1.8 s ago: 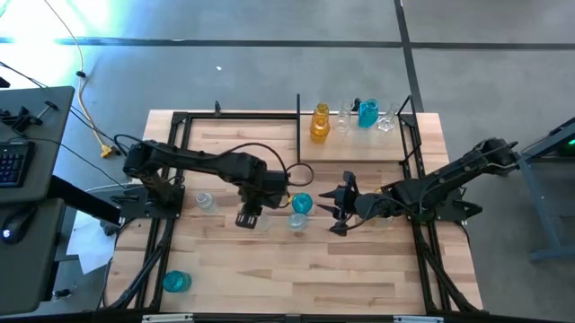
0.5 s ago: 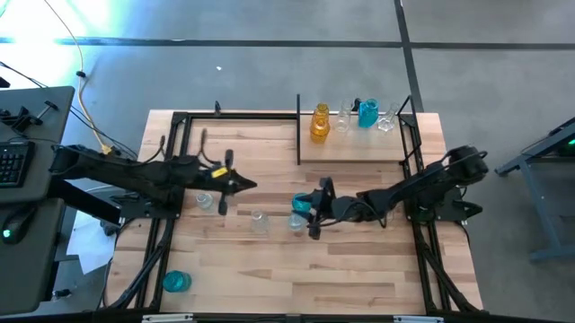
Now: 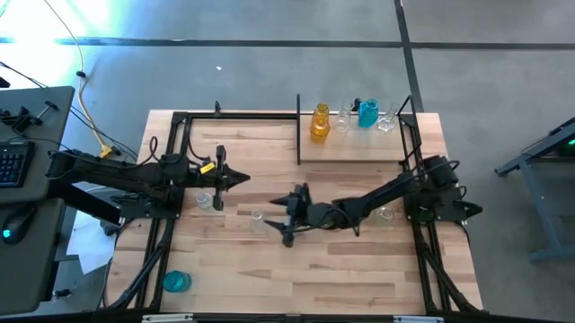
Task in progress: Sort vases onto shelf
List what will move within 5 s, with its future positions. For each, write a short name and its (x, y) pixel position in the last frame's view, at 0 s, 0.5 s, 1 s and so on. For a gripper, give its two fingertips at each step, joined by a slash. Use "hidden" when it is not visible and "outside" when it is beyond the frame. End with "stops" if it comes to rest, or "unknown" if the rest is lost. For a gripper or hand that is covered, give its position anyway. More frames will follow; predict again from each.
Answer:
clear ribbed glass vase: (260, 222) (260, 222) (260, 221) (269, 213) (316, 182) (349, 142) (348, 131) stops
robot's right gripper: (265, 219)/(270, 202) (255, 220)/(261, 204) (253, 218)/(255, 210) (253, 212)/(254, 208) (298, 173)/(301, 169) (350, 129)/(354, 127) (347, 121)/(350, 120) (346, 119)/(349, 118) (346, 118)/(349, 117) stops

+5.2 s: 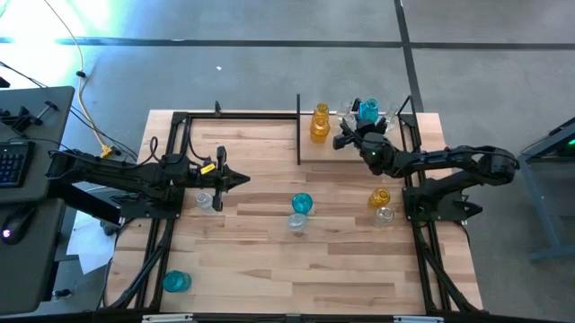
robot's left gripper: (251, 179)/(251, 179) (251, 179)/(251, 179) (251, 179)/(251, 179) (251, 179)/(251, 179) (251, 179)/(251, 179) (251, 179)/(251, 179) (251, 179)/(251, 179) (251, 179)/(251, 179) (250, 179)/(250, 179) (233, 180)/(233, 180) (231, 180)/(231, 180)
robot's right gripper: (342, 119)/(353, 116) (340, 133)/(348, 128) (344, 145)/(344, 145) (348, 142)/(348, 142) (346, 139)/(346, 139) (346, 136)/(346, 136) (343, 137)/(343, 137) (328, 171)/(328, 171) (315, 197)/(320, 186) (301, 204)/(308, 190) (298, 206)/(304, 193)

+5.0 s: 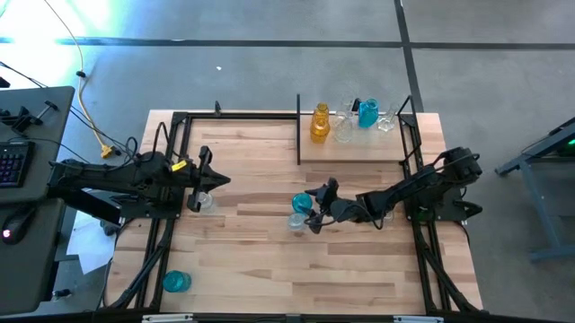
teal glass vase: (177, 282) (177, 282) (177, 282) (177, 282) (177, 282) (177, 282) (195, 276) (238, 257) (271, 243) stops
robot's left gripper: (231, 180)/(231, 180) (229, 206)/(229, 206) (208, 245)/(208, 245) (179, 265)/(178, 273) (173, 272)/(172, 279) (170, 277)/(169, 282) (179, 277)/(179, 278) (238, 245)/(238, 246) (264, 237)/(264, 238) (271, 235)/(271, 236) (271, 238)/(271, 239)
robot's right gripper: (298, 206)/(304, 193) (302, 206)/(307, 192) (309, 216)/(309, 213) (310, 217)/(310, 216) (311, 220)/(312, 219) (311, 220)/(312, 219) (311, 220)/(312, 219) (317, 224)/(317, 224) (322, 229)/(322, 229) stops

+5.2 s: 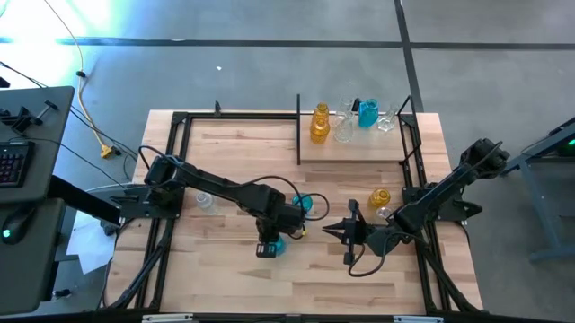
teal glass vase: (275, 243) (275, 243) (275, 243) (275, 243) (275, 243) (274, 244) (274, 245) (273, 246) (273, 245) (292, 224) (345, 174)
robot's left gripper: (271, 238)/(271, 240) (277, 229)/(275, 237) (277, 229)/(277, 231) (266, 214)/(266, 214) (257, 202)/(257, 203) stops
robot's right gripper: (323, 230)/(323, 229) (323, 230)/(323, 229) (322, 227)/(322, 226) (311, 233)/(312, 223) (282, 243)/(287, 226) (271, 244)/(276, 229) (269, 246)/(274, 230) (268, 250)/(271, 233) (268, 247)/(269, 239) (274, 233)/(275, 227) (346, 166)/(351, 162)

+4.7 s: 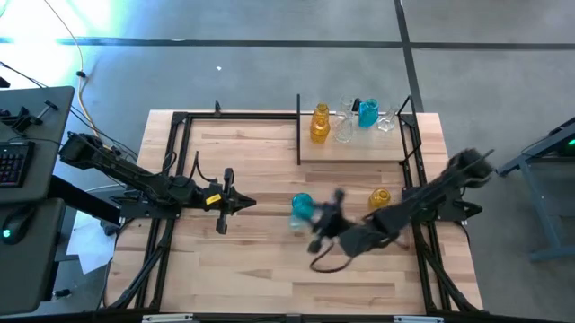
teal glass vase: (305, 210) (360, 160) (373, 141) (370, 136) (367, 133) stops
robot's left gripper: (256, 203)/(256, 203) (256, 203)/(256, 203) (256, 203)/(256, 203) (256, 203)/(256, 203) (256, 203)/(256, 203) (256, 203)/(256, 203) (256, 203)/(256, 203) (256, 203)/(256, 203) (256, 203)/(256, 203) (256, 203)/(256, 203) (240, 209)/(240, 210)
robot's right gripper: (298, 209)/(301, 203) (365, 145)/(371, 142) (371, 130)/(376, 129) (372, 128)/(377, 127) (366, 125)/(371, 124) (366, 125)/(376, 123) (365, 122)/(376, 119) (371, 137)/(374, 136) (377, 138)/(377, 138) (373, 135)/(374, 135) (362, 144)/(362, 144)

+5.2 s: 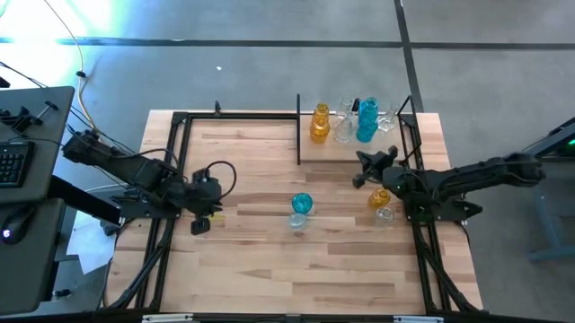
clear glass vase: hidden hidden hidden hidden (237, 220) (267, 240) hidden hidden (270, 241) stops
robot's left gripper: (223, 205)/(223, 208) (202, 189)/(207, 201) (198, 192)/(204, 205) (205, 199)/(207, 205) (225, 207)/(226, 213) (264, 234)/(262, 242) (270, 236)/(268, 243) (270, 233)/(265, 247) (270, 227)/(265, 244) (262, 218)/(258, 234) (256, 203)/(254, 219)
robot's right gripper: (356, 152)/(356, 152) (353, 159)/(353, 159) (353, 159)/(353, 159) (353, 159)/(353, 159) (350, 174)/(350, 174) (341, 197)/(341, 197) (337, 204)/(337, 204) (337, 205)/(337, 205) (332, 209)/(334, 204) (306, 237)/(309, 221) (271, 245)/(277, 227)

